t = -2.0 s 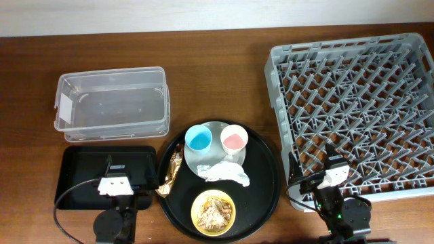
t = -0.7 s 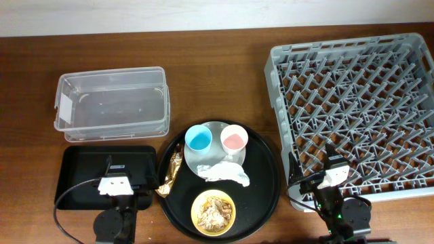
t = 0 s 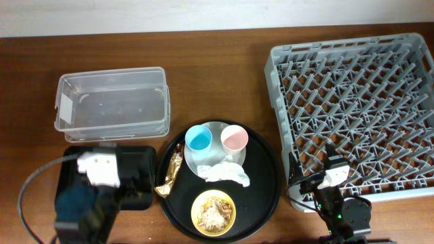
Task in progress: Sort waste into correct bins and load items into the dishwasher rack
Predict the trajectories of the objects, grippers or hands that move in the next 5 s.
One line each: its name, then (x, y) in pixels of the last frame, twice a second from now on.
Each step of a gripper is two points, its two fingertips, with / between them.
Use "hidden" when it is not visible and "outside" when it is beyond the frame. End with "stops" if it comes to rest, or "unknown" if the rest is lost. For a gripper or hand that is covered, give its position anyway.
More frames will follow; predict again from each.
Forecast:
gold foil wrapper: (171, 171) (171, 171) (172, 171) (174, 171) (174, 129) hidden (124, 108) stops
crumpled white napkin: (224, 173) (224, 173) (224, 173) (224, 173) (224, 173) (224, 173) (224, 173) (224, 173) (224, 173) (226, 173) (225, 152)
robot's left gripper: (107, 147)/(148, 150) (121, 141)/(160, 138) (169, 175)/(186, 177) (168, 168)/(182, 169) (172, 163)/(172, 163) (124, 94)/(124, 94) (106, 78)/(134, 67) (195, 170)/(222, 172) (205, 165)/(231, 169) (208, 167)/(230, 171) (222, 166)/(222, 166)

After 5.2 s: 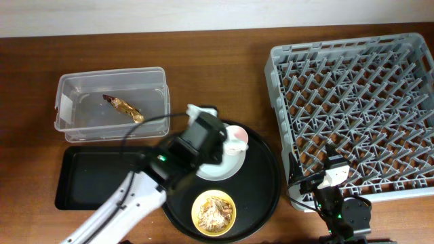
crumpled white napkin: (224, 144) (131, 91) (137, 102) (140, 106) stops
yellow bowl: (214, 213) (214, 213) (214, 213) (214, 213) (213, 212) (205, 201) (170, 168) (105, 158) (99, 149) (138, 156) (165, 177)
food scraps: (214, 214) (214, 214) (214, 214) (214, 214) (214, 213) (211, 210) hidden (102, 170) (99, 182) stops
robot's left gripper: (215, 144)/(215, 144) (124, 96)/(124, 96) (185, 149)/(200, 148) (235, 224)/(243, 229) (231, 218)/(236, 221) (228, 219)/(228, 219) (189, 160)/(189, 160) (106, 147)/(106, 147) (86, 147)/(86, 147) (136, 151)/(136, 151) (191, 196)/(217, 198)

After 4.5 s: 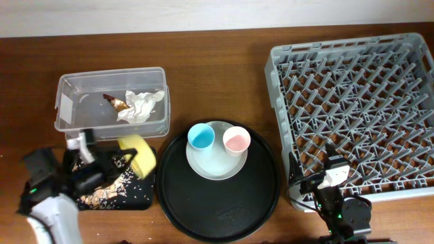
yellow bowl: (138, 156) (165, 177) (192, 197) (197, 201) stops
blue cup: (201, 137) (201, 137) (201, 137) (202, 129) (212, 121) (236, 130) (263, 125) (293, 96) (300, 87) (294, 96) (295, 97)
robot's left gripper: (136, 151)/(136, 151) (191, 196)/(217, 198) (181, 134)/(192, 132) (187, 143)/(190, 142) (197, 123)/(197, 123) (233, 129)/(233, 129) (242, 127)/(242, 127) (178, 104)/(189, 100) (155, 126)/(172, 120) (164, 128)/(179, 124) (171, 132)/(187, 130)
robot's right gripper: (291, 153)/(325, 145) (291, 153)/(325, 145) (291, 153)/(325, 145) (291, 153)/(325, 145) (286, 154)/(318, 133) (259, 157)/(262, 127) (249, 153)/(251, 133) (277, 119)/(295, 113) (296, 98)/(313, 98) (303, 92)/(316, 92) (289, 93)/(294, 93)

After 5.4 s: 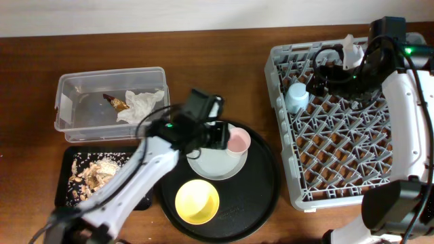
pink cup: (237, 141) (228, 123) (220, 112) (214, 113) (213, 108) (243, 104) (314, 125) (304, 131) stops
robot's left gripper: (210, 133)/(227, 135) (224, 144)/(224, 144) (189, 100)/(189, 100) (201, 109)/(201, 109) (200, 106)/(200, 106) (175, 107)/(191, 107) (164, 121)/(182, 118) (163, 121)/(181, 118) (114, 131)/(138, 122) (77, 146)/(108, 125) (77, 146)/(108, 125)
robot's right gripper: (307, 89)/(338, 93) (307, 89)/(338, 93) (259, 104)/(265, 107) (225, 125)/(217, 107) (216, 124)/(211, 113) (230, 104)/(236, 97) (308, 124)/(327, 124) (299, 127)/(326, 127) (197, 181)/(213, 165) (170, 219)/(179, 208) (180, 212)/(182, 210)

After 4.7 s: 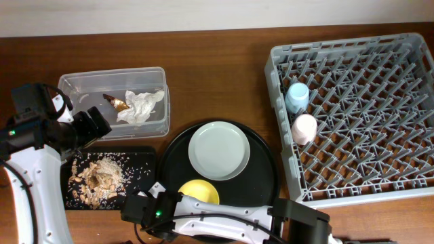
yellow bowl: (197, 201) (195, 191) (280, 96) (332, 67) (338, 79) (338, 79) (338, 79) (339, 78) (341, 77) hidden (341, 77)
pale grey plate: (219, 150) (217, 151) (216, 151) (216, 151) (216, 151) (216, 151) (255, 105) (315, 100) (329, 107) stops
robot's right gripper: (175, 221)/(183, 211) (185, 213)/(185, 213) (289, 58)/(289, 58) (348, 69)/(349, 72) (287, 86)/(307, 82) (186, 174)/(196, 163) (196, 154)/(196, 154) (329, 102)/(329, 102) (333, 70)/(360, 71) (268, 76)/(302, 66) (319, 174)/(367, 154)

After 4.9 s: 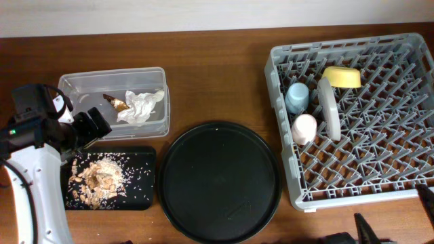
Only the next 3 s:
robot's left gripper: (78, 147)/(108, 125) (78, 147)/(108, 125) (78, 147)/(108, 125) (96, 138)/(131, 122) (106, 142)/(144, 143) (115, 154)/(152, 156) (115, 154)/(152, 156)
robot's right gripper: (361, 197)/(423, 170) (292, 150)/(328, 139) (301, 149)/(336, 146) stops

